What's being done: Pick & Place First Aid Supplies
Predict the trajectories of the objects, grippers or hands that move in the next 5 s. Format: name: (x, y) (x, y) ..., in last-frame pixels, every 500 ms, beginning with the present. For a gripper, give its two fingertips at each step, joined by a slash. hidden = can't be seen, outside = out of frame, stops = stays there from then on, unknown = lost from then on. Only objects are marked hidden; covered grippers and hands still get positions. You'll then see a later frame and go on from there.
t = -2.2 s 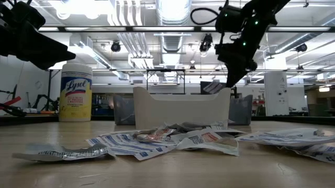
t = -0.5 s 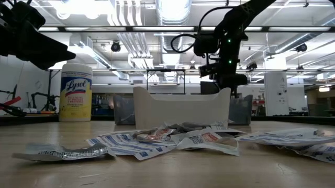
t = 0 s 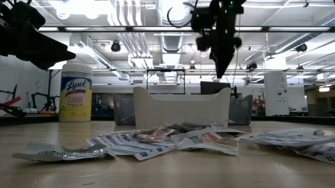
robot's right gripper: (219, 78)/(218, 79) (228, 31)/(228, 33) outside outside outside/(247, 7) (295, 48)/(296, 56) (299, 92)/(307, 99) (315, 109)/(334, 114) (311, 123)/(334, 129) (302, 127)/(324, 132) (310, 116)/outside

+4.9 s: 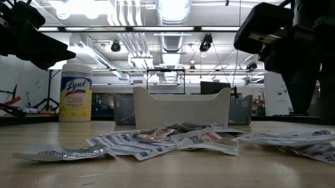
large blue-printed packet: (285, 139) (285, 139) (287, 139) (287, 139) (286, 139) (287, 140) (288, 140) (290, 140) (294, 140) (296, 140) (297, 140)
small printed bandage packet: (326, 134) (326, 134) (326, 140) (324, 139) (324, 138) (327, 139) (326, 139) (328, 141) hidden hidden hidden
robot's right gripper: (303, 117)/(328, 124) (322, 121)/outside (320, 134)/outside (315, 133)/outside (304, 127)/(330, 134) (297, 129)/(318, 135) (306, 125)/(330, 131) (306, 135)/(328, 141) (317, 144)/(322, 145) (320, 143)/(320, 143) (312, 135)/(318, 136)

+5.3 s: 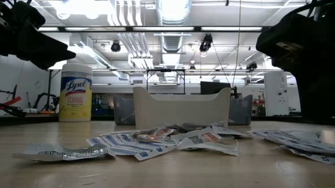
large blue-printed packet: (297, 140) (297, 140) (300, 141) (301, 141) (302, 142) (304, 142) stops
plain white packet: (296, 134) (296, 134) (294, 134) (291, 132) (287, 131) (282, 132) (281, 132) (302, 128) (322, 124) (332, 118) (326, 110)
robot's right gripper: (307, 123)/(316, 125) (302, 126)/(318, 131) (282, 126)/(303, 133) (294, 146)/(311, 150) (301, 147)/(306, 148) (296, 138)/(296, 138) (277, 123)/(278, 123) (266, 97)/(266, 97) (319, 110)/(319, 110) outside (329, 90)/(329, 90)

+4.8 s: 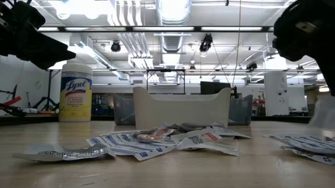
plain white packet: (333, 114) (316, 103) (261, 54) (239, 28) (232, 36) (224, 53) (218, 73) (212, 90) (215, 96) hidden hidden
robot's right gripper: outside (312, 86)/(312, 86) (263, 46)/(263, 46) (248, 21)/(248, 21) (240, 28)/(240, 28) (231, 46)/(231, 46) (220, 68)/(220, 68) (215, 84)/(215, 84) (217, 89)/(217, 89) (214, 100)/(214, 100) (214, 101)/(214, 101)

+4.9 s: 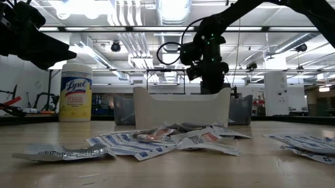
small printed bandage packet: (333, 139) (333, 139) (333, 139) (333, 139) (333, 139) (333, 139) (333, 139) (333, 138) (333, 133) stops
robot's right gripper: (214, 104)/(214, 104) (210, 62)/(210, 62) (228, 12)/(228, 12) outside outside outside outside outside outside outside outside

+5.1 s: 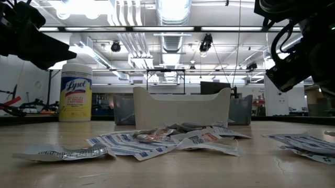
small printed bandage packet: (333, 134) (334, 132) hidden (235, 15) (208, 25) (210, 49) (224, 57) (222, 63) (222, 80) hidden hidden
robot's right gripper: outside outside outside (235, 30)/(235, 30) (210, 29)/(210, 29) (217, 55)/(217, 55) (227, 54)/(227, 54) (222, 59)/(222, 59) (224, 80)/(224, 80) (223, 98)/(223, 98) (224, 112)/(224, 112)

